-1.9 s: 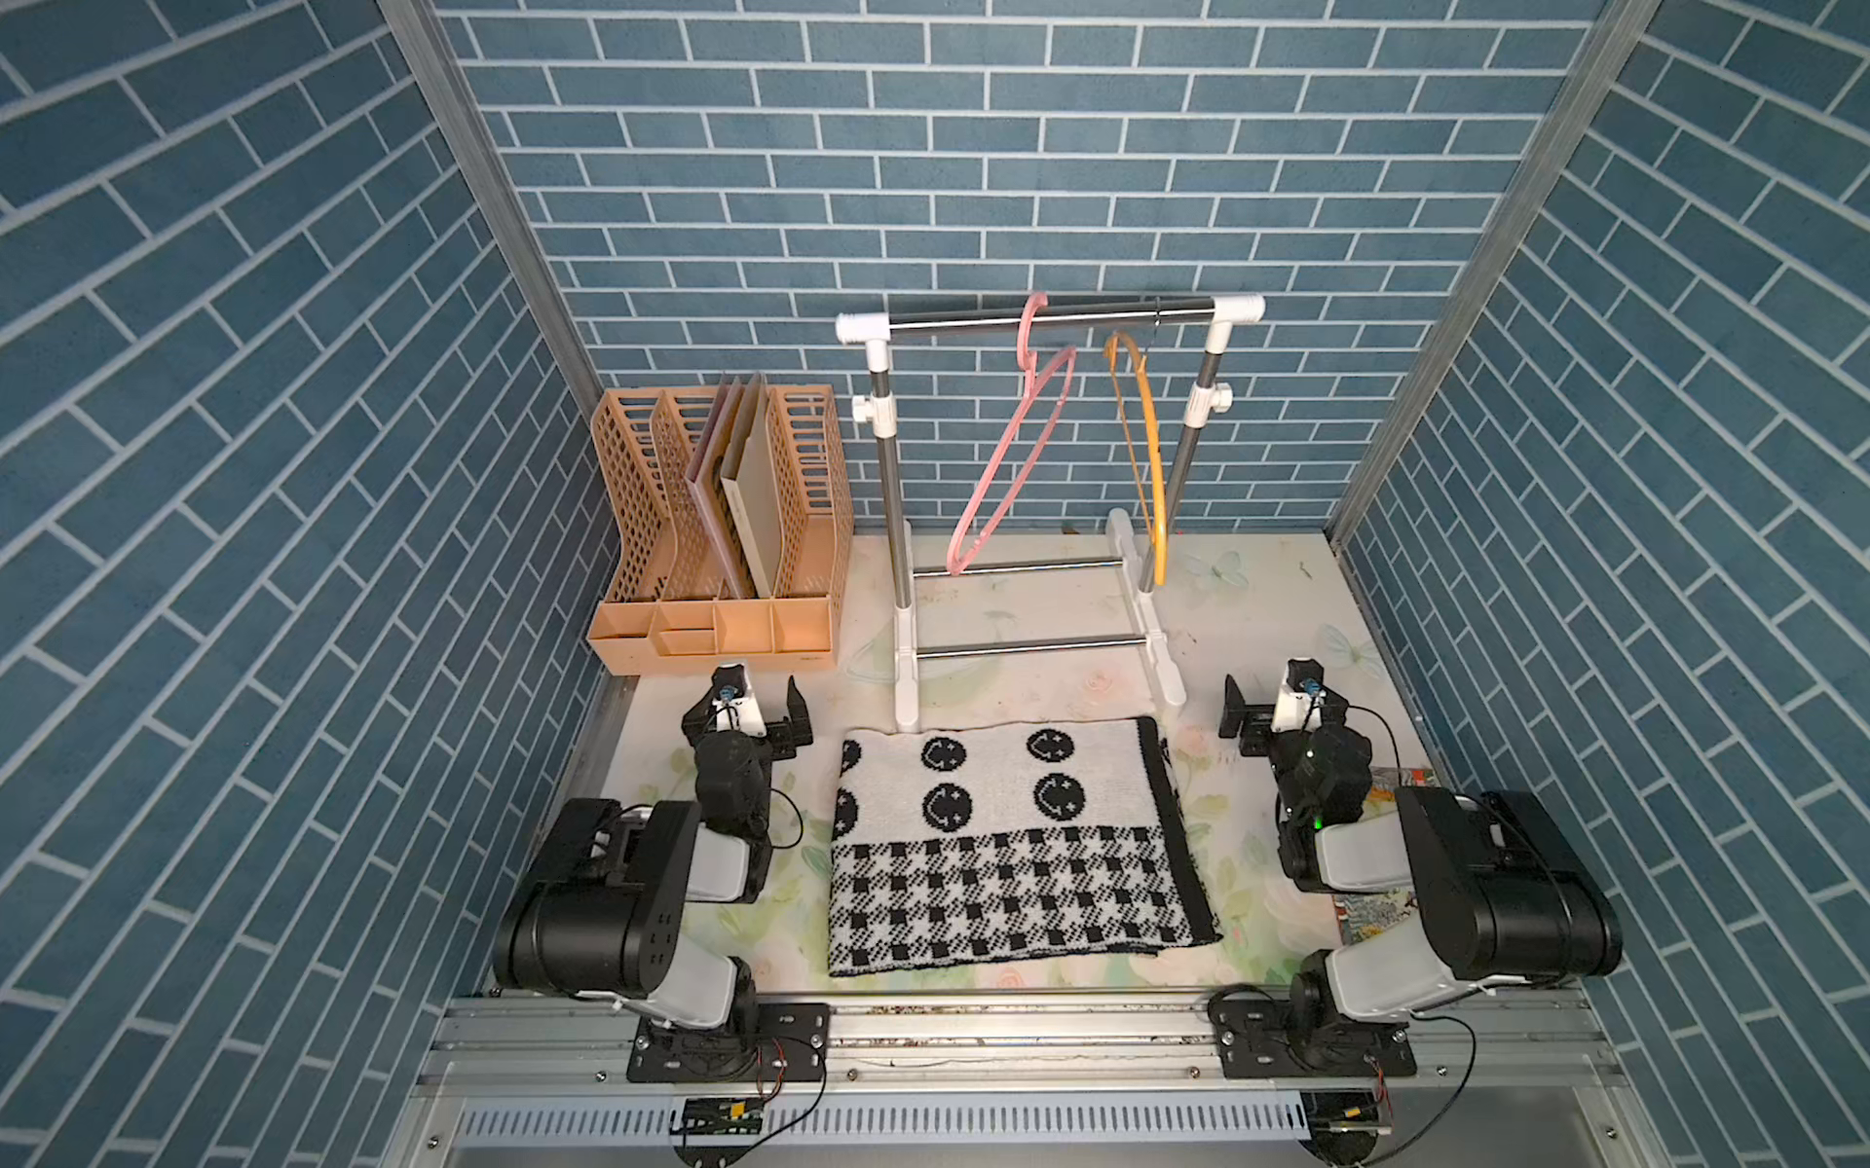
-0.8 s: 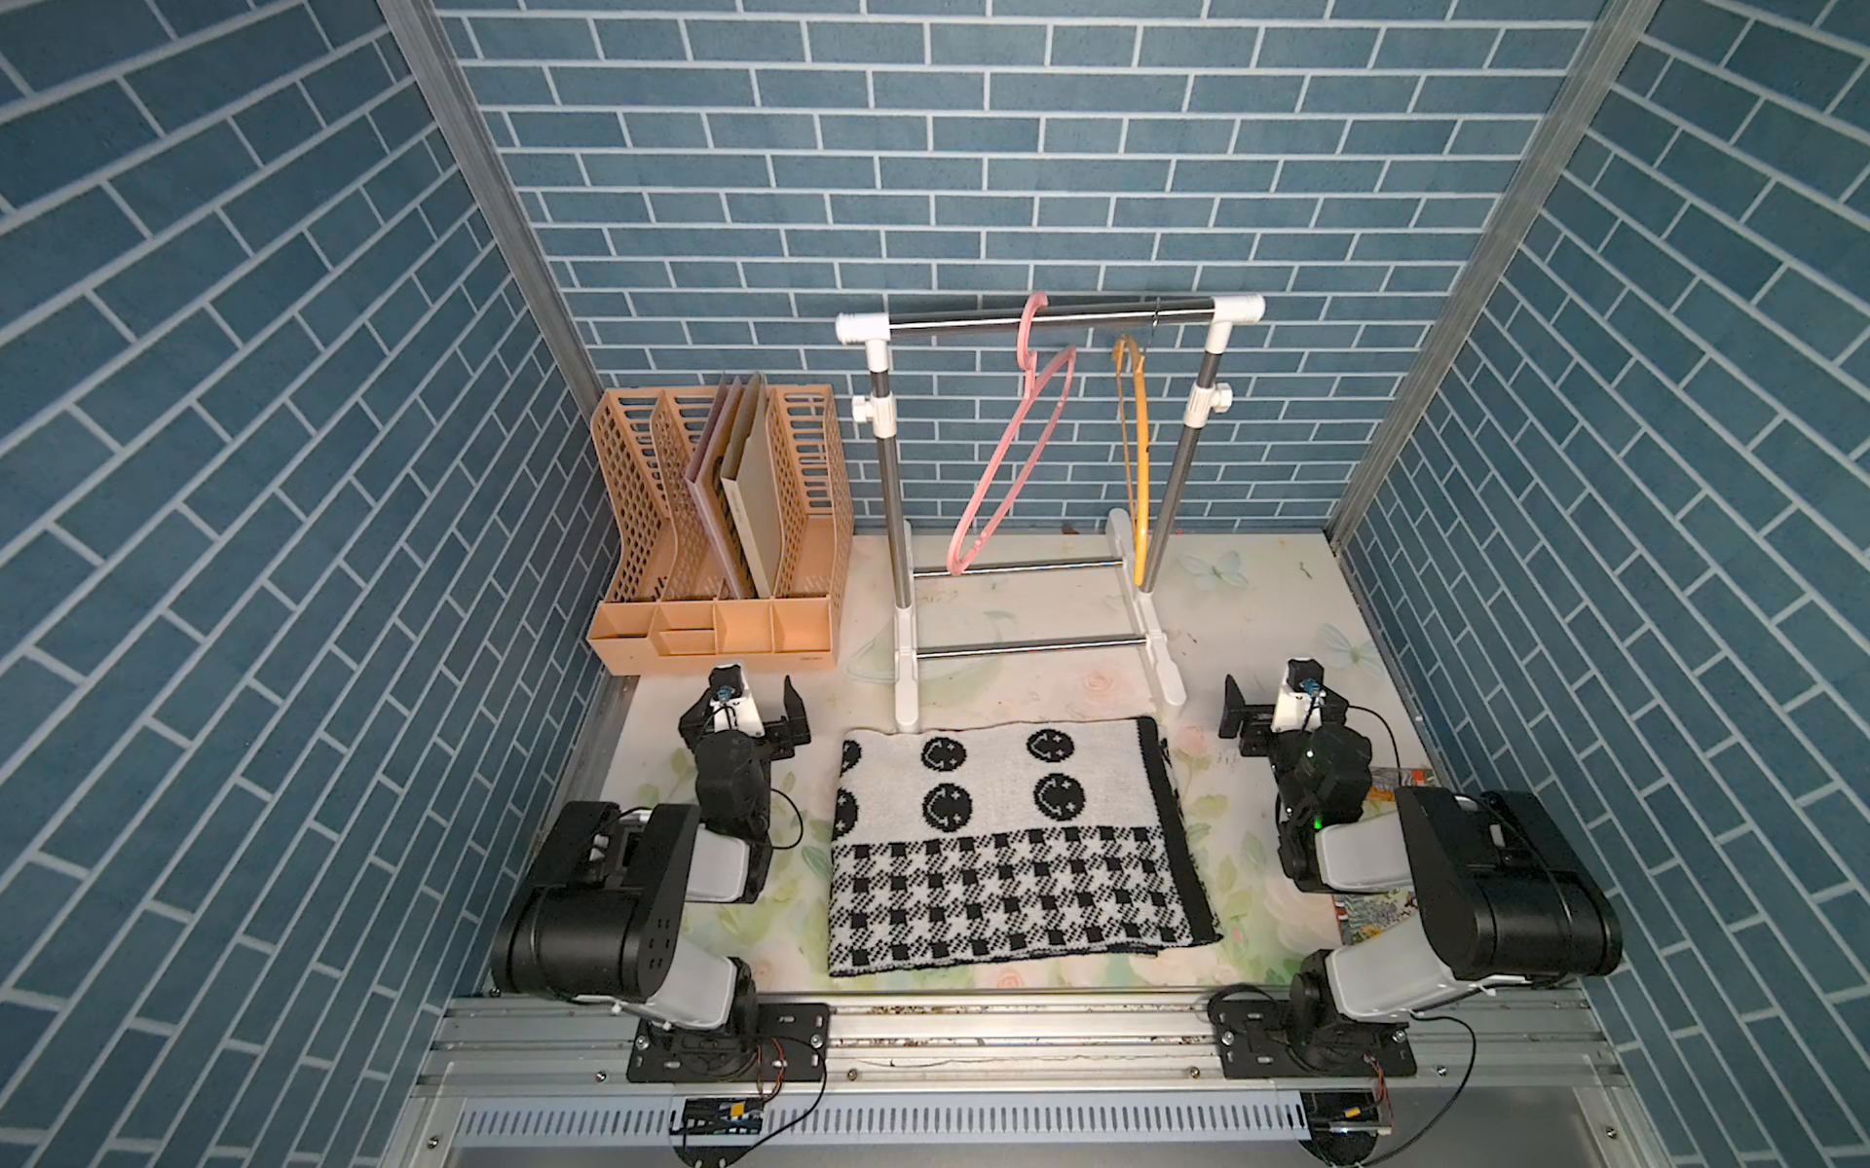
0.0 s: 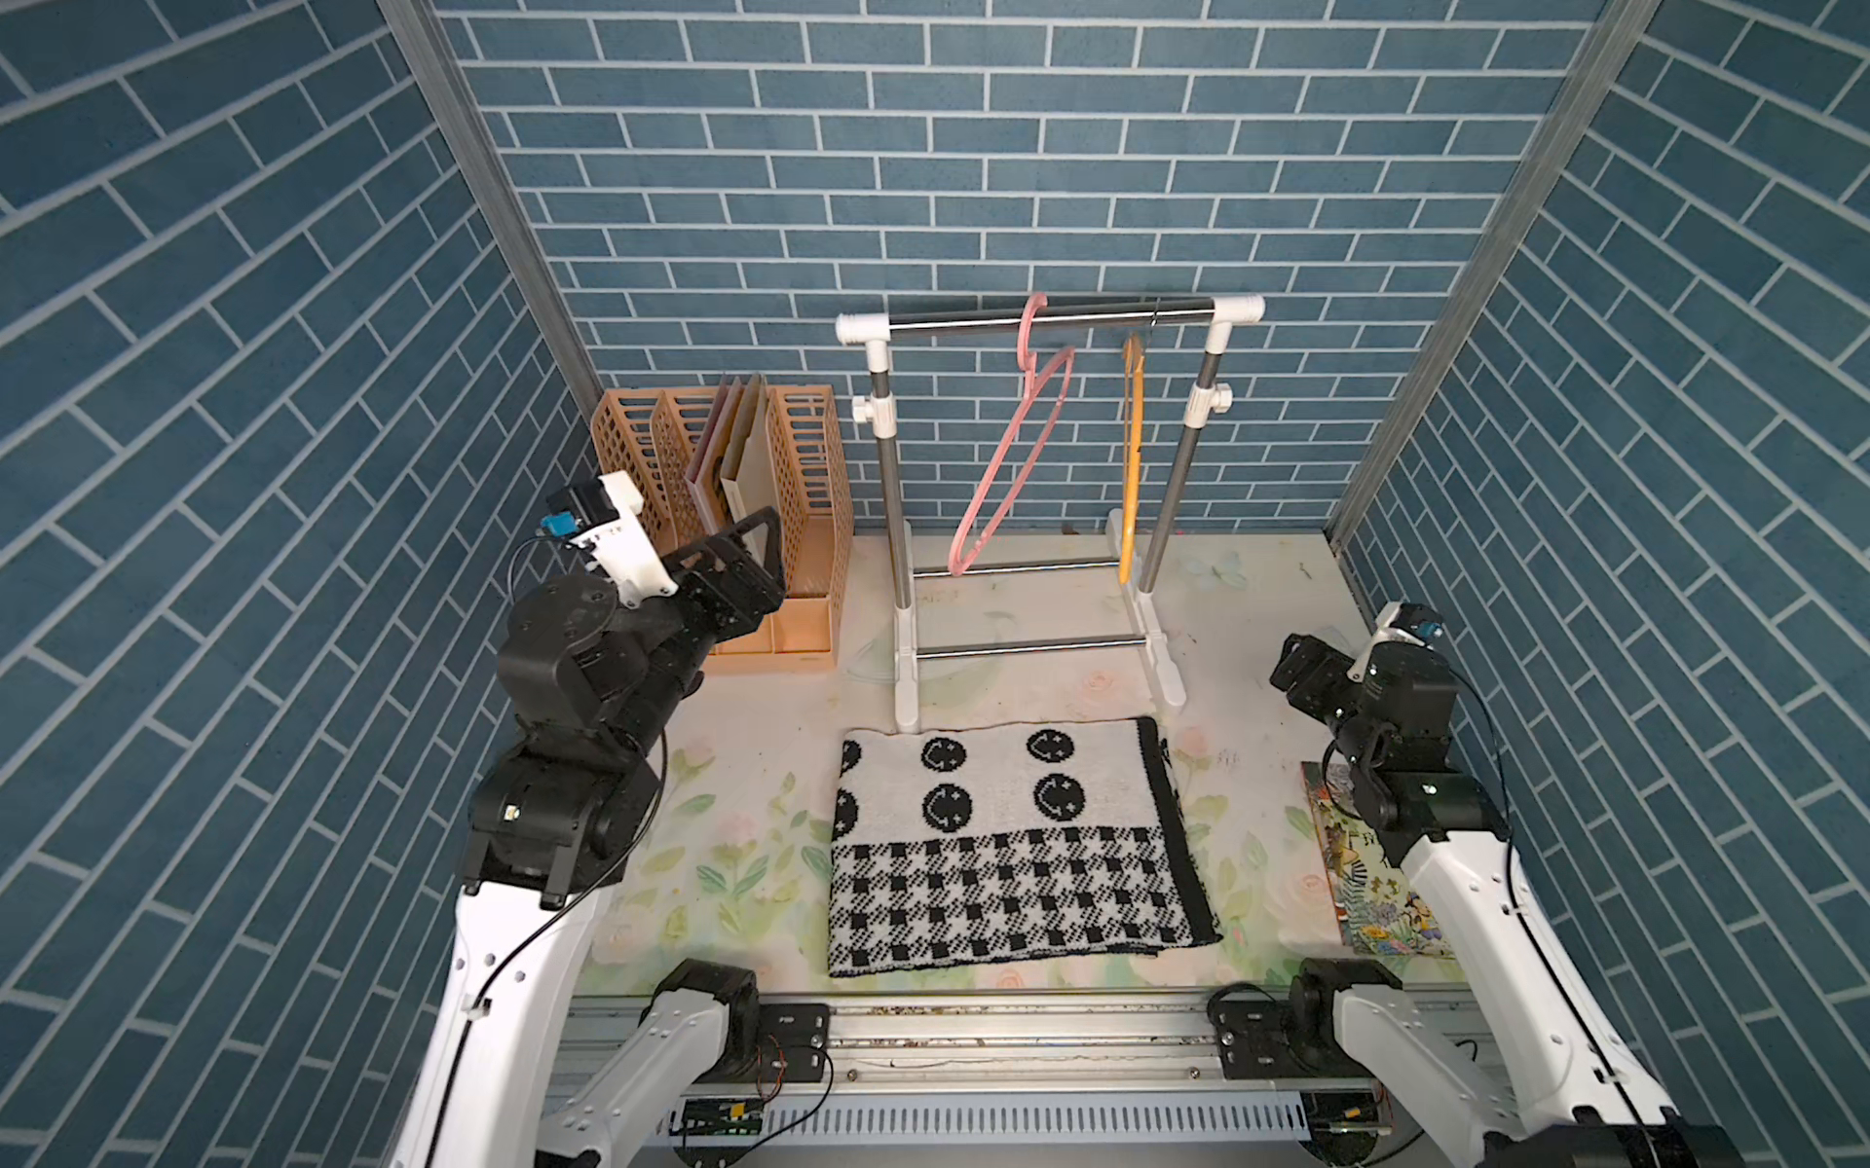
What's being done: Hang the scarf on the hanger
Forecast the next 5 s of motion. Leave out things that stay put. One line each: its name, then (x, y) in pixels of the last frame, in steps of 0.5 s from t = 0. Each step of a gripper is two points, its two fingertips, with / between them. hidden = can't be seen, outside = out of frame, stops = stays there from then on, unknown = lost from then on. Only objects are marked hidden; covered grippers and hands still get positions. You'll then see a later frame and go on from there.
pink plastic hanger: (1014, 444) (1014, 444) (1014, 444) (1016, 444) (1017, 441) (1011, 425) (948, 448) (893, 672) (1002, 777) (1017, 811) (1012, 822)
robot's left gripper: (717, 538)/(778, 513) (914, 465)/(981, 458) (978, 469)/(1034, 474) (984, 469)/(1028, 474) (991, 487)/(999, 488) (992, 464)/(1000, 466) (918, 502)/(927, 503) (858, 726)/(865, 724) (980, 840)/(988, 839) (1010, 887)/(1017, 885) (1009, 906)/(1016, 904)
robot's right gripper: (1291, 637)/(1351, 672) (1249, 641)/(1303, 669) (1243, 651)/(1300, 676) (1239, 664)/(1296, 689) (1236, 674)/(1293, 698) (1233, 684)/(1289, 709) (1228, 692)/(1283, 716) (1234, 699)/(1284, 727) (1226, 732)/(1271, 763) (1212, 735)/(1255, 763) (1178, 797)/(1217, 824)

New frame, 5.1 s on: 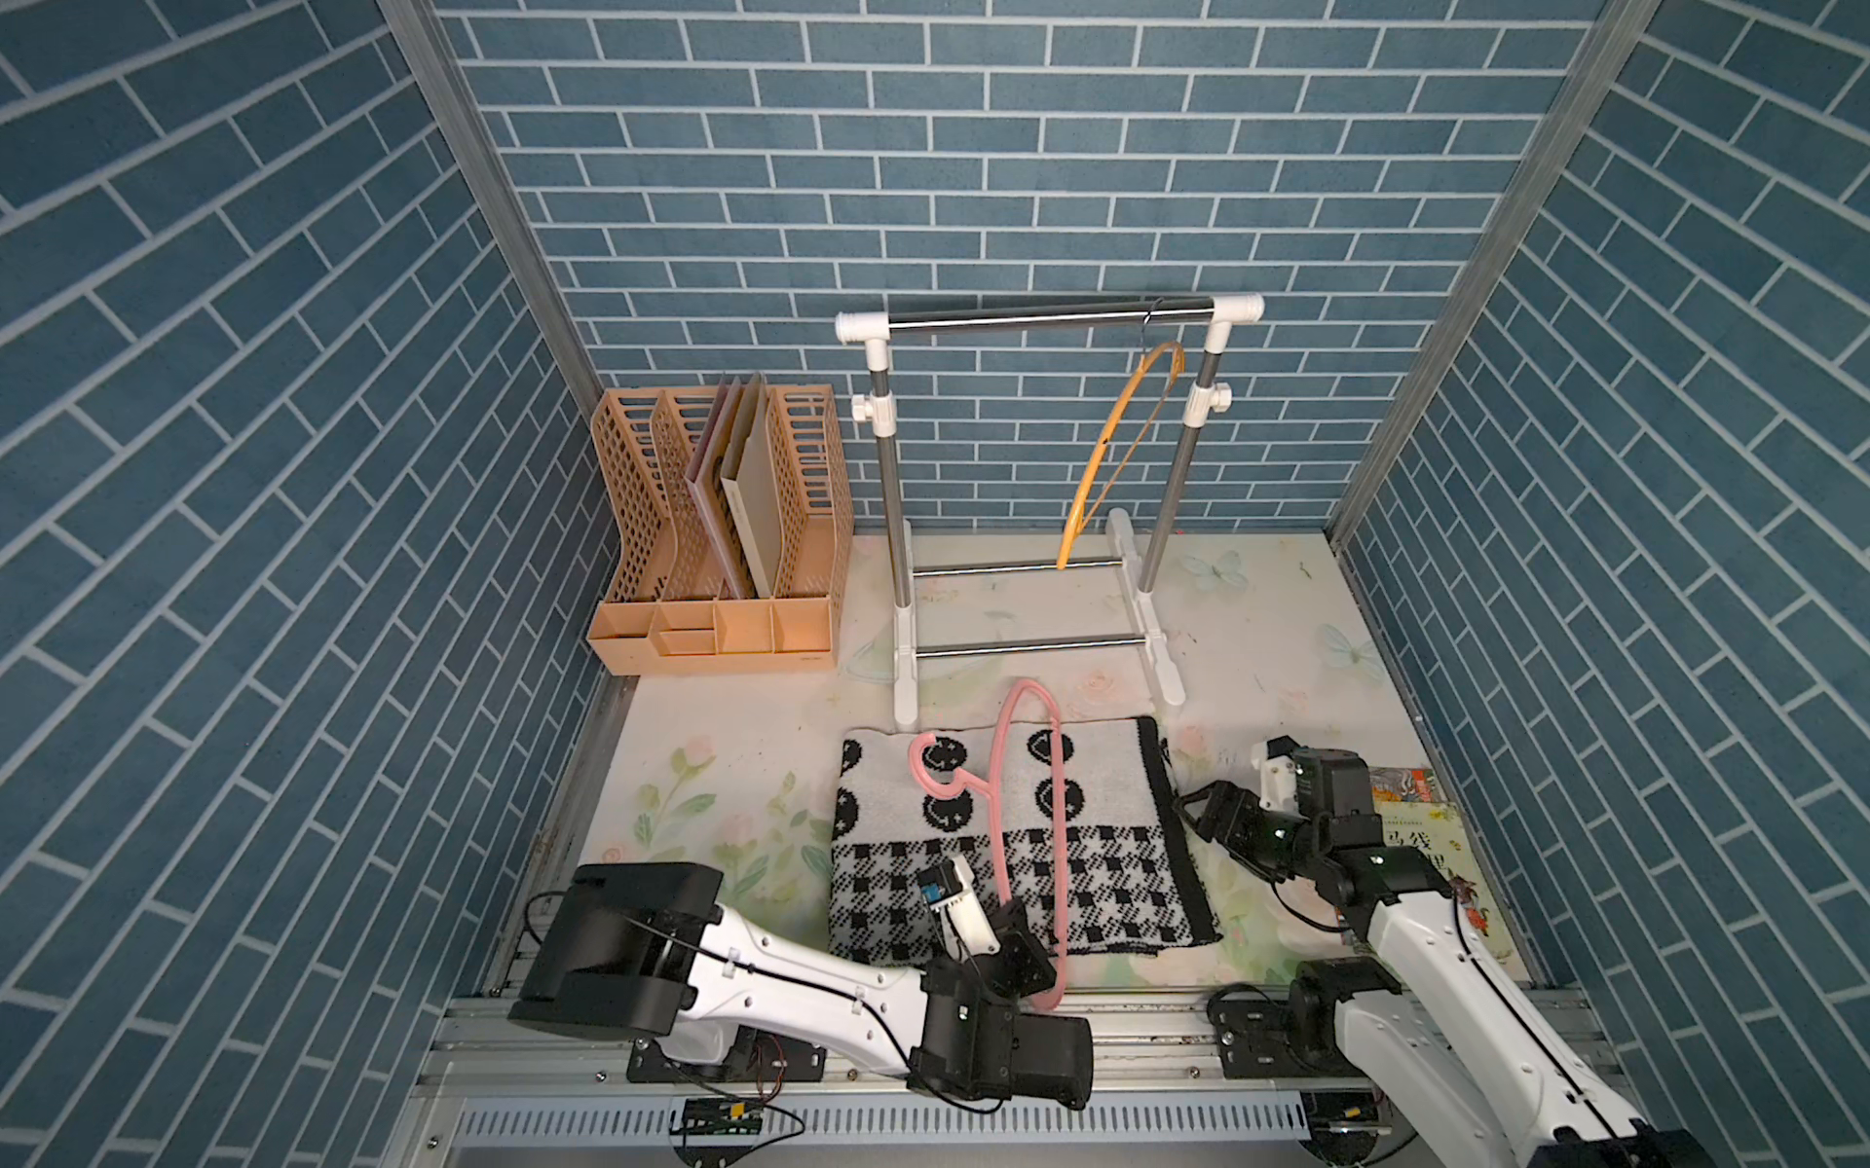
black and white smiley and check scarf: (1014, 844) (1014, 844) (1014, 838) (999, 832) (970, 832) stops
robot's right gripper: (1175, 804)/(1214, 832) (1157, 838)/(1189, 861) (1169, 820)/(1171, 821) (1134, 781)/(1136, 783) (1013, 807)/(1015, 808) (994, 828)/(1000, 829) (990, 819)/(1006, 819) (1001, 766)/(1022, 766) (1040, 739)/(1055, 741) (1080, 847)/(1082, 848) (1012, 870)/(1013, 870)

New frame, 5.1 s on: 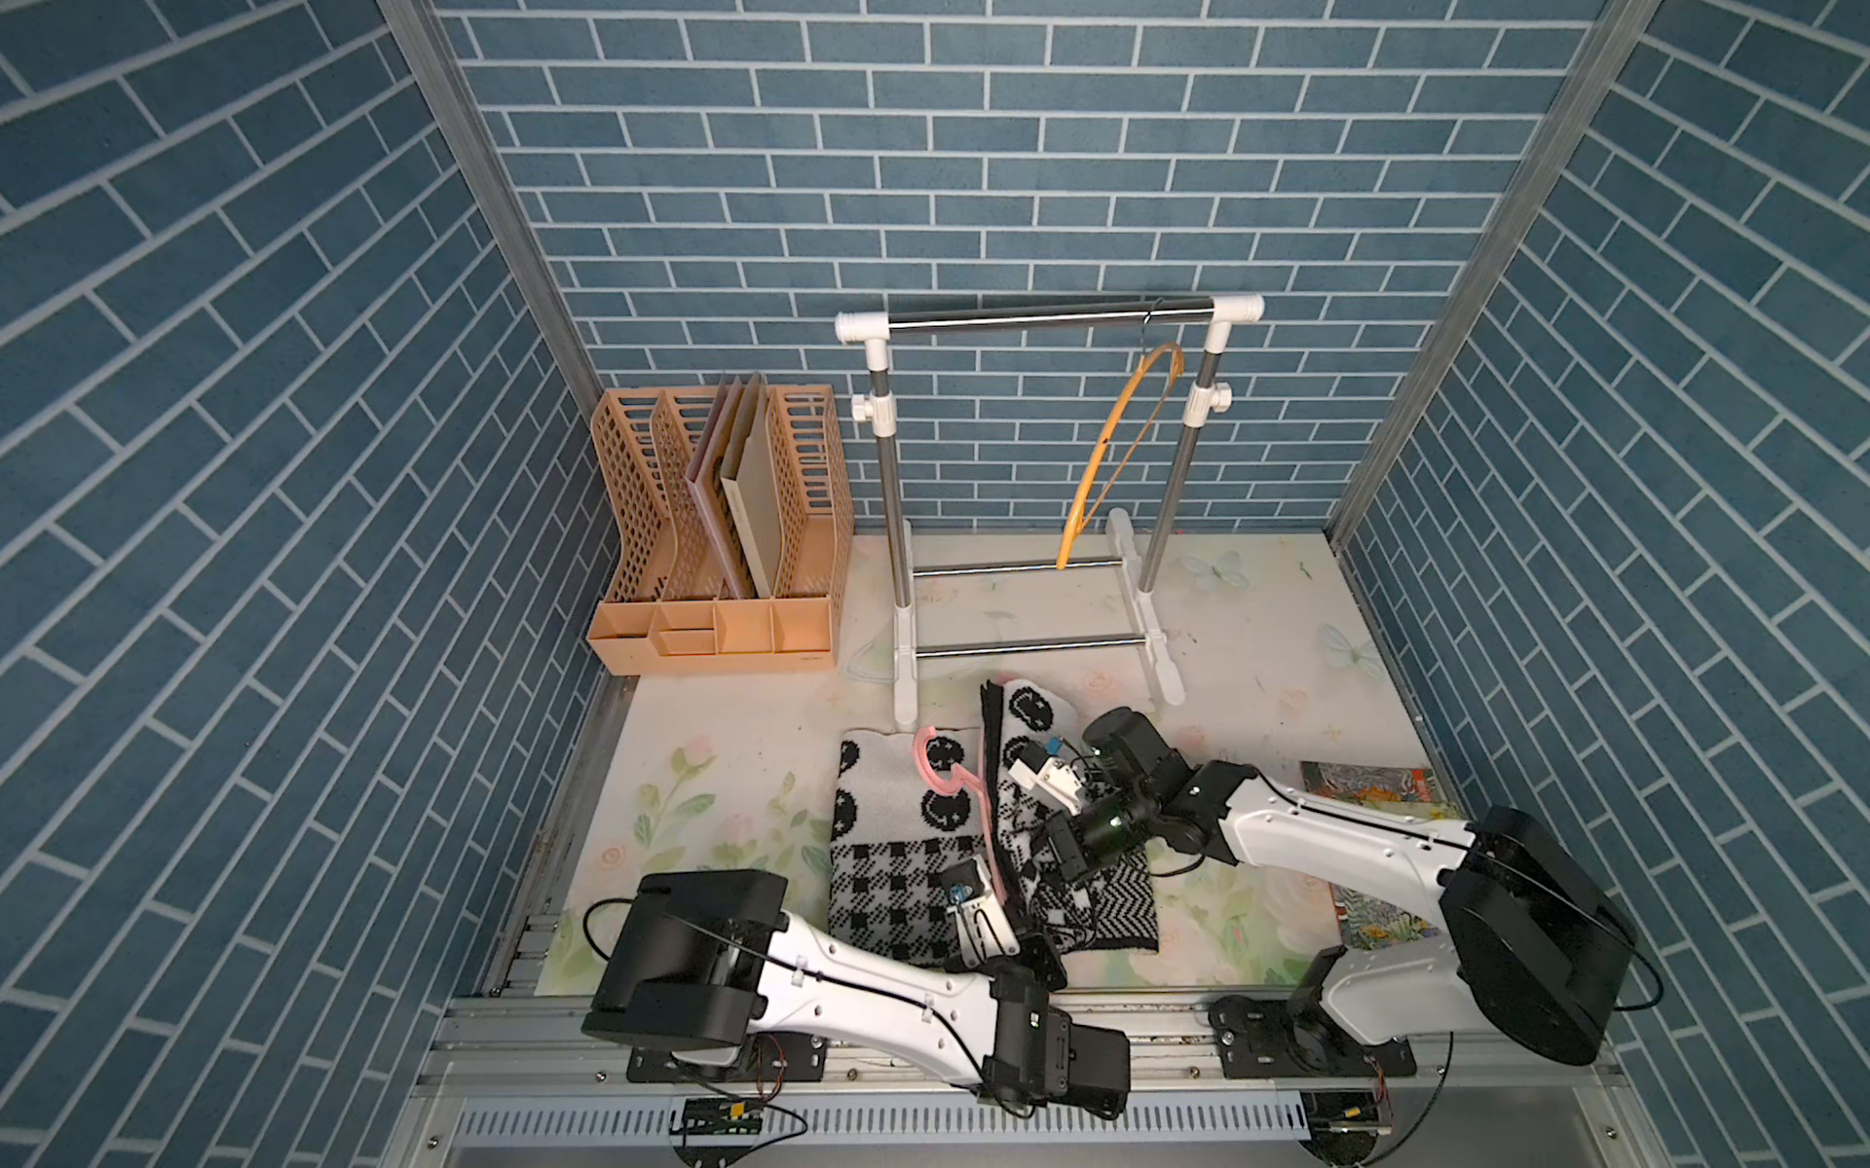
pink plastic hanger: (1008, 821) (1008, 821) (1008, 821) (1008, 821) (1017, 821) (1049, 815) (1059, 815) (1068, 815) (1076, 815) stops
robot's left gripper: (1004, 906)/(1012, 903) (1002, 906)/(1010, 904) (1000, 906)/(1009, 904) (999, 905)/(1007, 903) (1014, 906)/(1022, 903) (1056, 905)/(1065, 905) (1058, 906)/(1067, 906) (1066, 907)/(1075, 908) (1076, 909)/(1085, 911) stops
robot's right gripper: (1011, 876)/(1013, 876) (1041, 812)/(1058, 806) (1062, 857)/(1068, 850) (1058, 766)/(1060, 767) (1031, 784)/(1033, 785) (1013, 813)/(1018, 814) (1045, 789)/(1057, 796) (1093, 783)/(1111, 790) (1083, 807)/(1104, 808) (1074, 800)/(1101, 797) (1095, 782)/(1137, 772)

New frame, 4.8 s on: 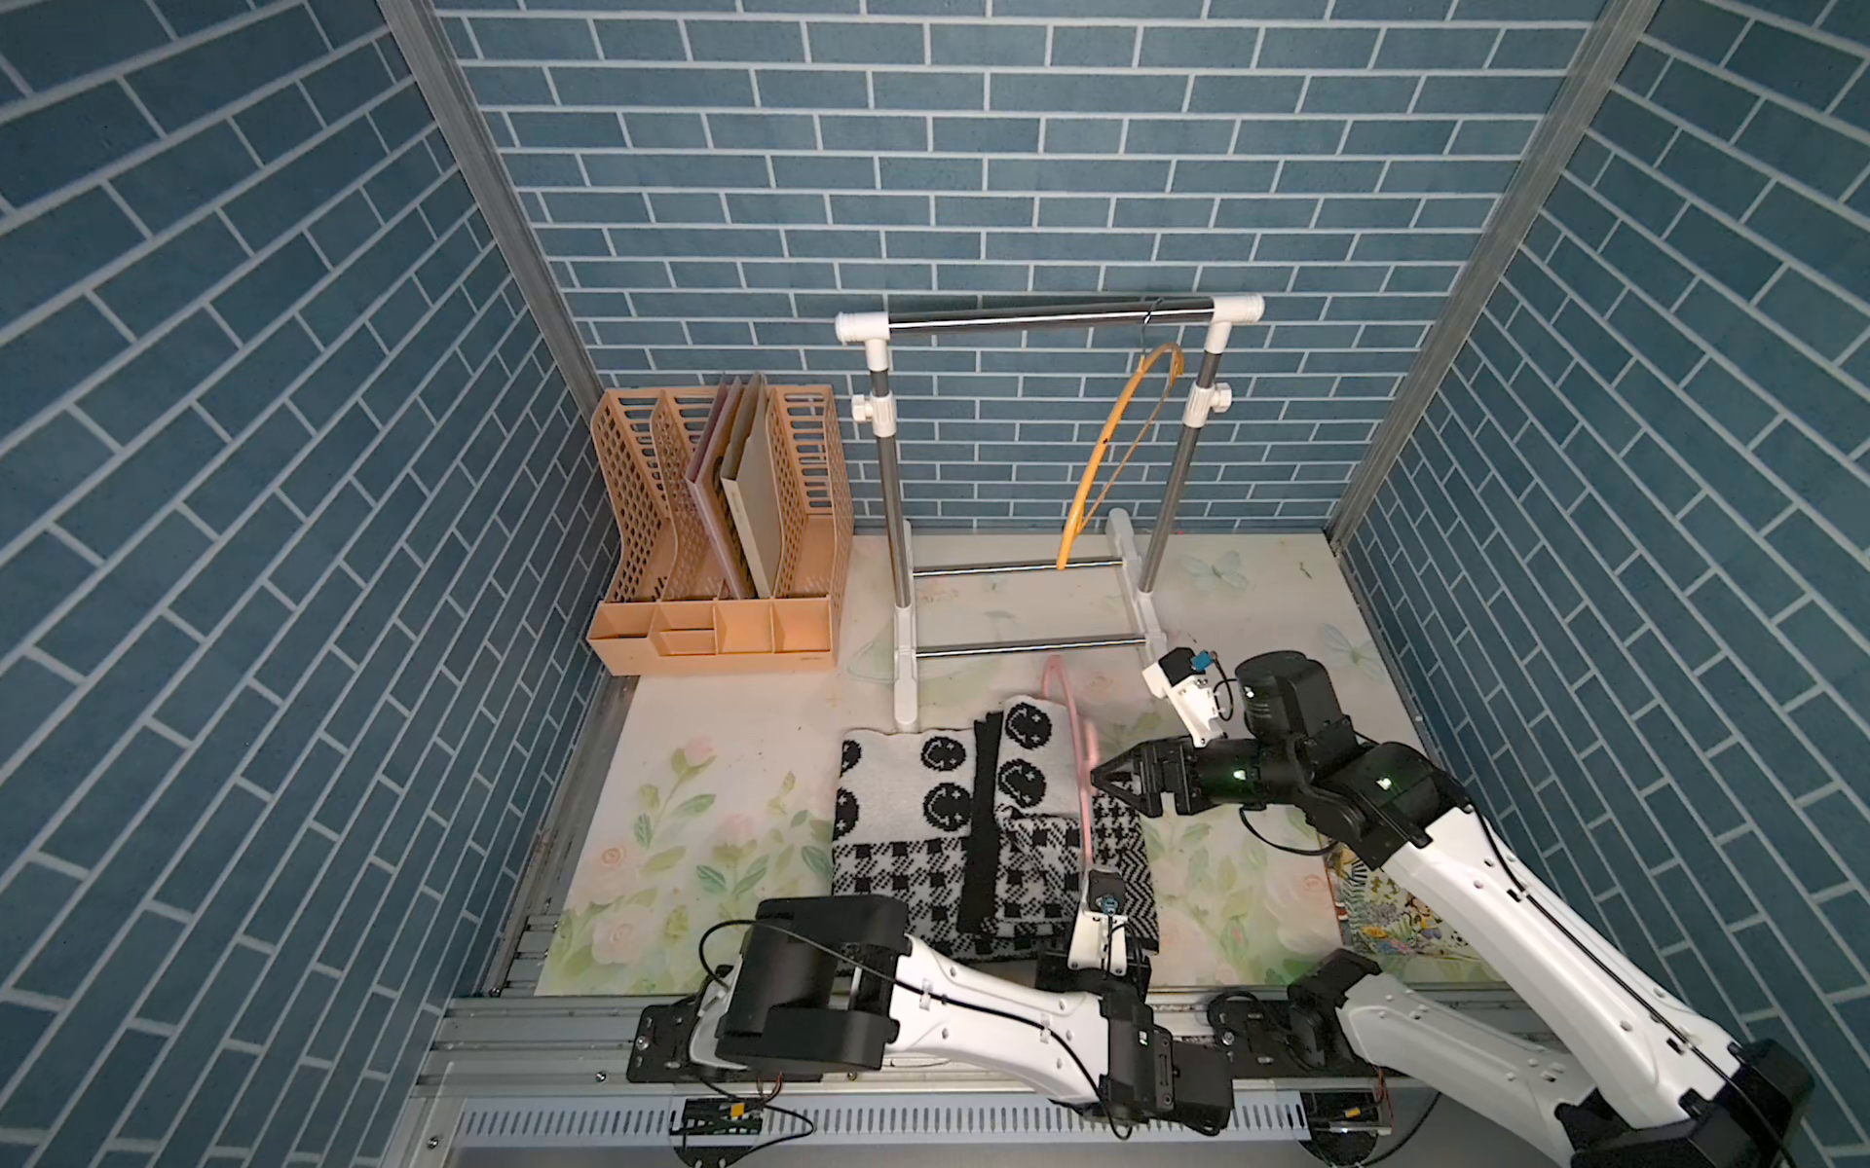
pink plastic hanger: (1084, 815) (1087, 815) (1080, 819) (1072, 823) (1066, 827) (1065, 828) (1064, 829) (1063, 829) (1061, 829) (1049, 829) (1029, 828)
black and white smiley and check scarf: (964, 832) (964, 832) (962, 834) (960, 836) (958, 838) (954, 838) (950, 838) (950, 838) (947, 838) (938, 838) (923, 836)
robot's left gripper: (1081, 911)/(1090, 912) (1085, 912)/(1093, 914) (1068, 915)/(1113, 921) (1064, 894)/(1156, 906) (932, 836)/(997, 820) (948, 825)/(1008, 816) (949, 827)/(1010, 823) (954, 826)/(1013, 824) (978, 823)/(1011, 822) (998, 814)/(1003, 814) (988, 763)/(994, 763)

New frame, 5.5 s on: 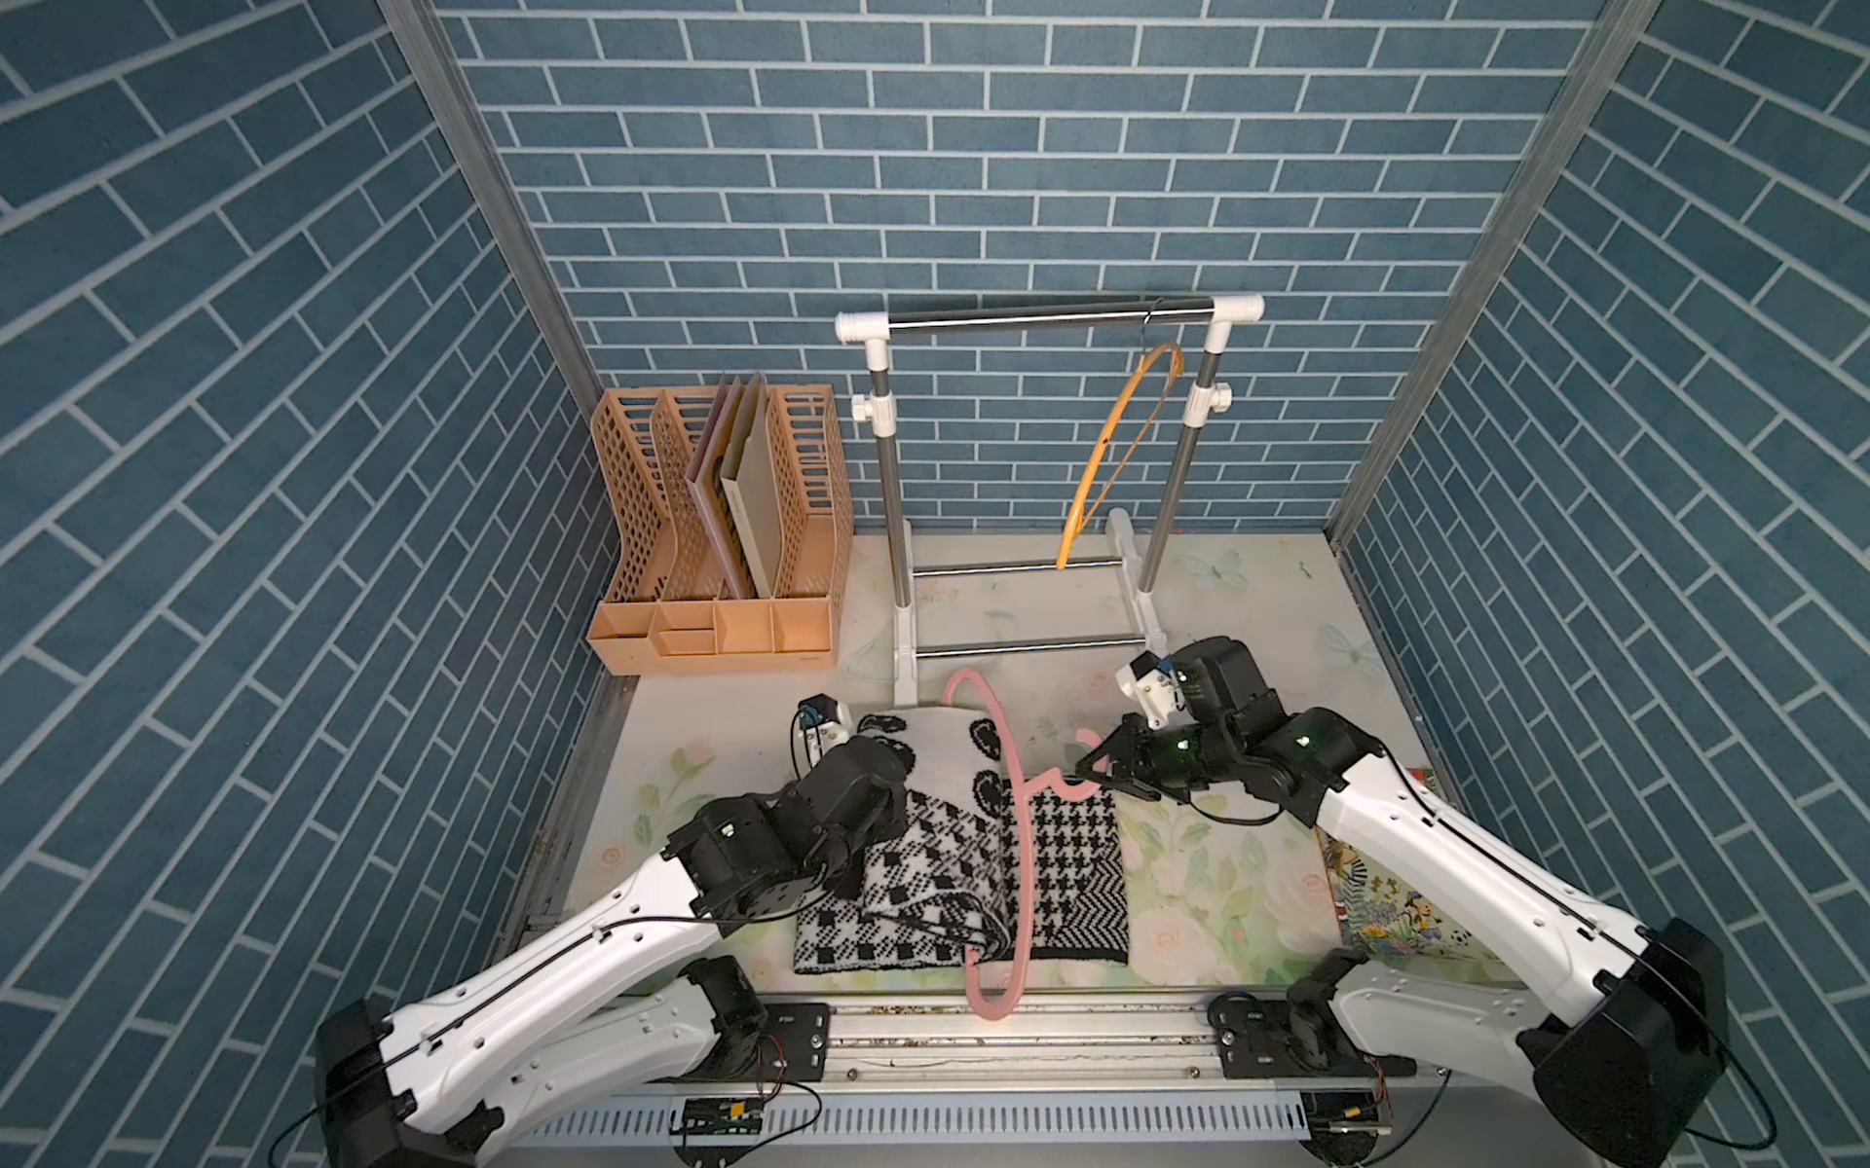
pink plastic hanger: (1008, 826) (1001, 826) (994, 826) (988, 826) (988, 826) (988, 826) (988, 825) (986, 805) (966, 750) (951, 659) (979, 554)
black and white smiley and check scarf: (909, 835) (899, 837) (889, 839) (879, 841) (879, 841) (879, 841) (879, 841) (883, 830) (898, 788) (920, 700) (953, 606)
robot's left gripper: (882, 787)/(889, 785) (812, 835)/(818, 832) (763, 853)/(824, 822) (899, 741)/(970, 731) (989, 835)/(1049, 839) (1002, 856)/(1038, 857) (1004, 883)/(1019, 883) (1000, 868)/(1016, 868) (987, 810)/(1003, 809) (971, 737)/(986, 736) (1013, 580)/(1028, 573)
robot's right gripper: (1078, 769)/(1083, 771) (1061, 773)/(1066, 776) (1058, 769)/(1063, 772) (1054, 763)/(1060, 765) (1054, 763)/(1059, 766) (1054, 764)/(1059, 766) (1054, 764)/(1059, 766) (1031, 743)/(1071, 759) (1109, 619)/(1141, 634) (1110, 638)/(1144, 656) (1111, 652)/(1146, 672)

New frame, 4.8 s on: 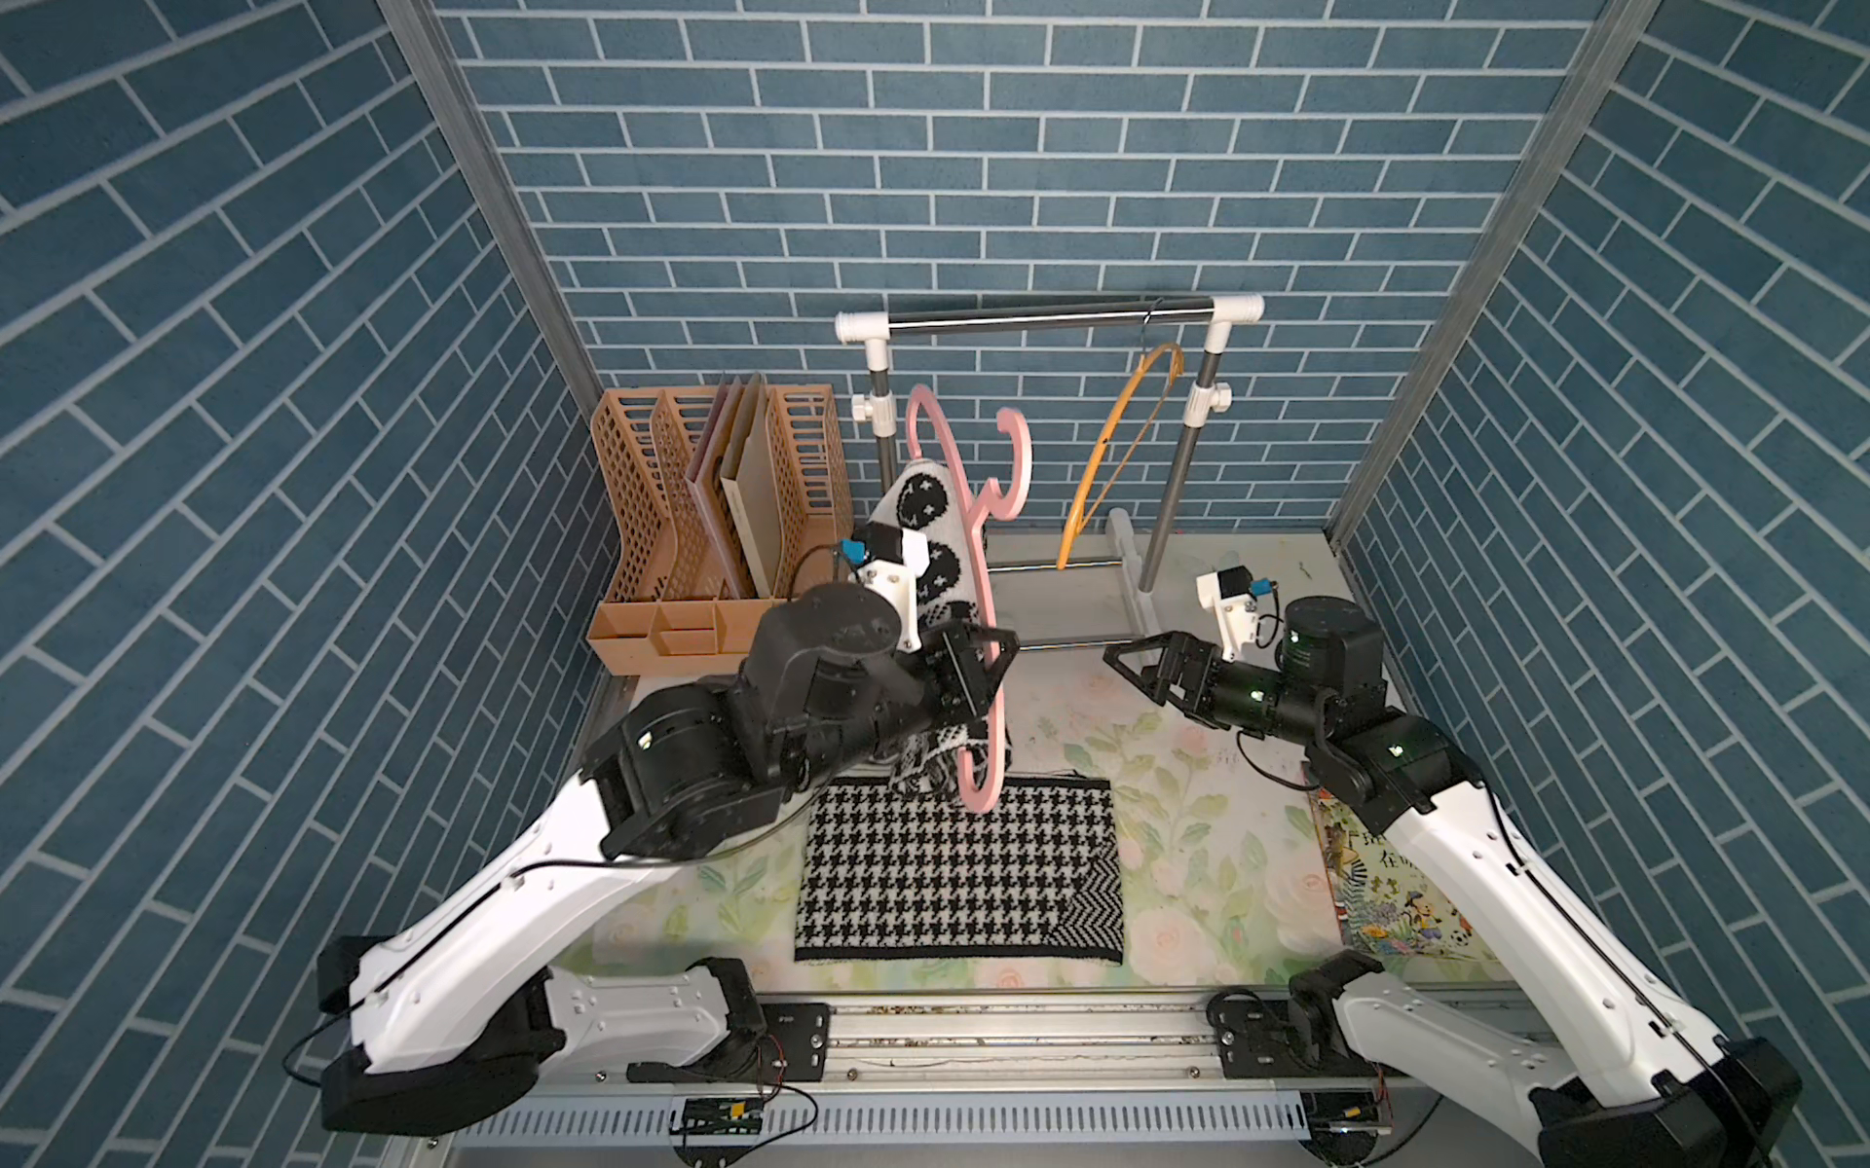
pink plastic hanger: (970, 584) (993, 508) (988, 473) (955, 453) (953, 447) (941, 444) stops
black and white smiley and check scarf: (932, 628) (985, 572) (979, 552) (958, 543) (964, 543) (932, 517) (953, 534) stops
robot's left gripper: (1001, 644)/(1017, 640) (1023, 538)/(1034, 530) (1009, 496)/(1016, 486) (975, 468)/(980, 457) (971, 464)/(975, 452) (939, 512)/(966, 457) (774, 522)/(844, 512) (979, 472)/(1058, 483) (1052, 492)/(1127, 506) (1066, 498)/(1095, 504) (1058, 494)/(1078, 496)
robot's right gripper: (1109, 651)/(1144, 671) (1121, 659)/(1156, 678) (1132, 669)/(1168, 688) (1135, 679)/(1171, 700) (1138, 669)/(1171, 694) (1136, 665)/(1169, 692) (1124, 657)/(1159, 683) (1127, 675)/(1166, 699) (1141, 698)/(1182, 723) (1148, 710)/(1189, 738) (1151, 708)/(1191, 737)

